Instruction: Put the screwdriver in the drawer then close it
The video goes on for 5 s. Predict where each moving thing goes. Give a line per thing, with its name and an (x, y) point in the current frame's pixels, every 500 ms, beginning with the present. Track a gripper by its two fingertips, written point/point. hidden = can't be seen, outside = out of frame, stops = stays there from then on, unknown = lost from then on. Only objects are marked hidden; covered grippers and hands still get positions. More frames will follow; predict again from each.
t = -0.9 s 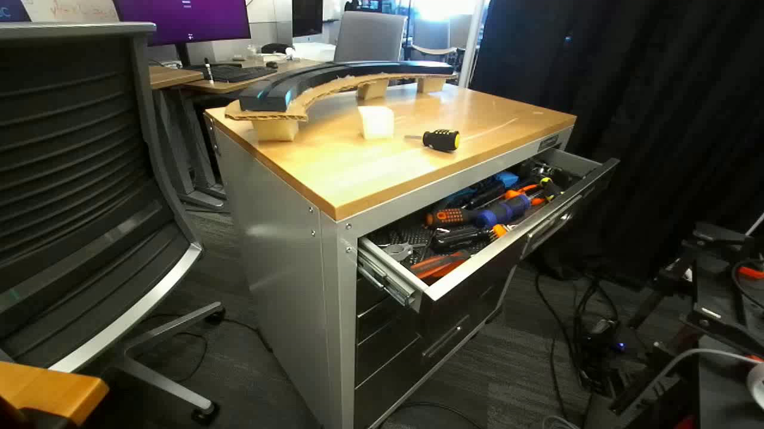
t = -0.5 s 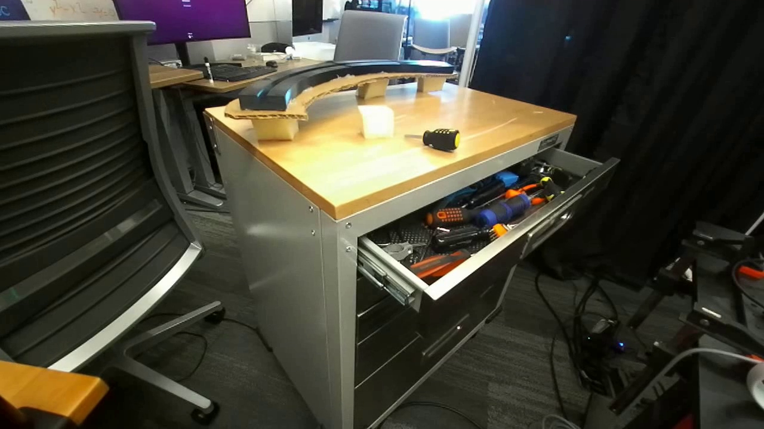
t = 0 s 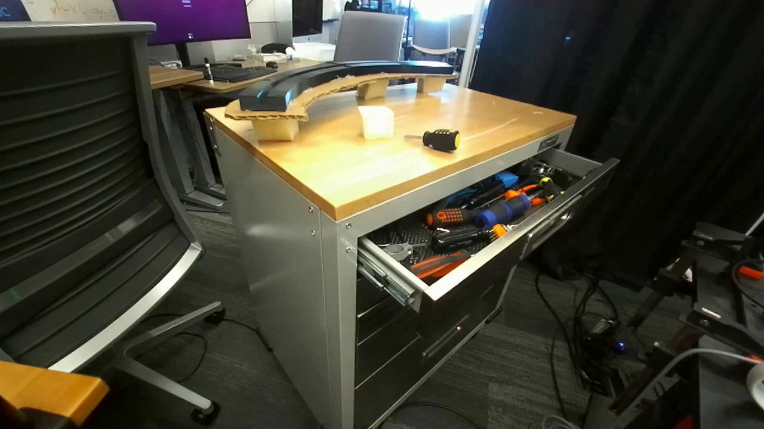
black and yellow stubby screwdriver: (438, 139) (438, 139) (438, 139) (438, 139) (445, 142) (455, 147) (487, 175) (477, 217) (455, 237) (449, 242) (443, 238)
gripper: outside outside (551, 91)/(525, 95) (484, 129)/(454, 143) (452, 140)/(429, 152) (460, 153)/(448, 159) (493, 181)/(485, 189) (499, 202)/(495, 212) (511, 194)/(503, 210) (587, 215)/(576, 233) (533, 258)/(532, 259)

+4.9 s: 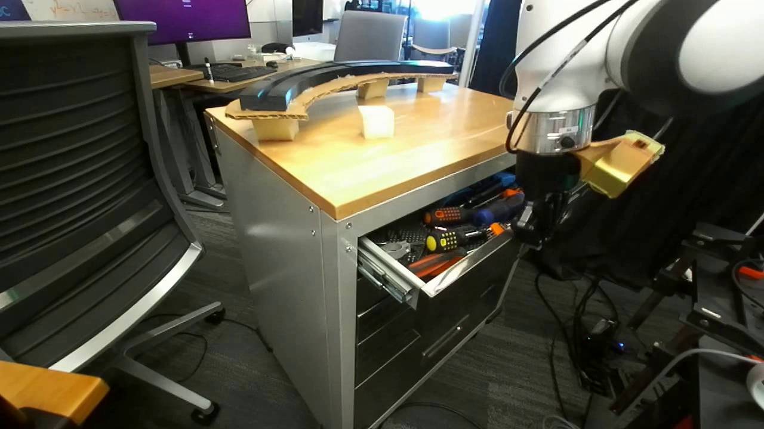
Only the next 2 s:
black and yellow stubby screwdriver: (446, 241) (417, 223) hidden hidden hidden
black metal tool drawer: (486, 226) (465, 224) (456, 220) (450, 216) (450, 216)
gripper: (538, 257)/(536, 259) (503, 235)/(502, 236) (472, 213)/(470, 214) (484, 214)/(471, 223) (556, 211)/(527, 240)

